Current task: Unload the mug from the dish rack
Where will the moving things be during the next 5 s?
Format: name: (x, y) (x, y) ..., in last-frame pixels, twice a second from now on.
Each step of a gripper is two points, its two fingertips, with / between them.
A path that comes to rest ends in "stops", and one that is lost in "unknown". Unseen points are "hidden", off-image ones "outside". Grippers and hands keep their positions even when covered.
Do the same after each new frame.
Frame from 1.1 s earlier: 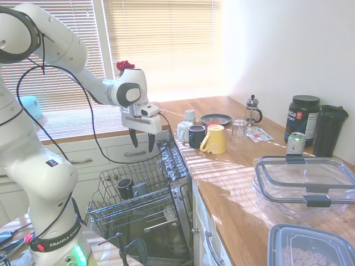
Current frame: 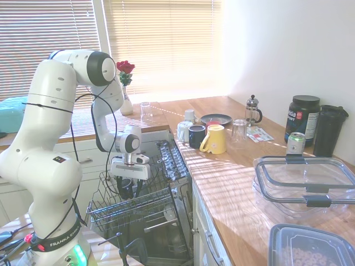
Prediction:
gray-blue mug: (140, 191) (140, 191) (140, 191) (140, 191) (140, 191) (141, 187) (139, 177) (145, 155) (158, 143) (173, 141) (186, 142)
gripper: (137, 196)/(122, 194) (143, 200)/(128, 199) (144, 199)/(130, 199) (138, 201)/(130, 202) (137, 200)/(134, 200) (137, 191)/(137, 191) (136, 178)/(136, 178) (138, 158)/(137, 158) (154, 147)/(154, 147) (166, 145)/(166, 145) (180, 147)/(179, 146)

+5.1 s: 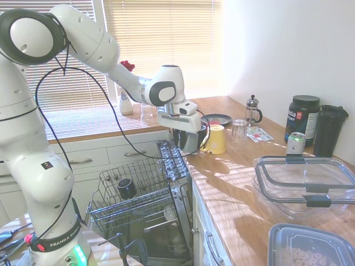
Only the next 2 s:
gripper: (182, 147)/(181, 147) (187, 151)/(187, 151) (187, 153)/(186, 153) (187, 153)/(185, 153) (181, 155)/(174, 153)

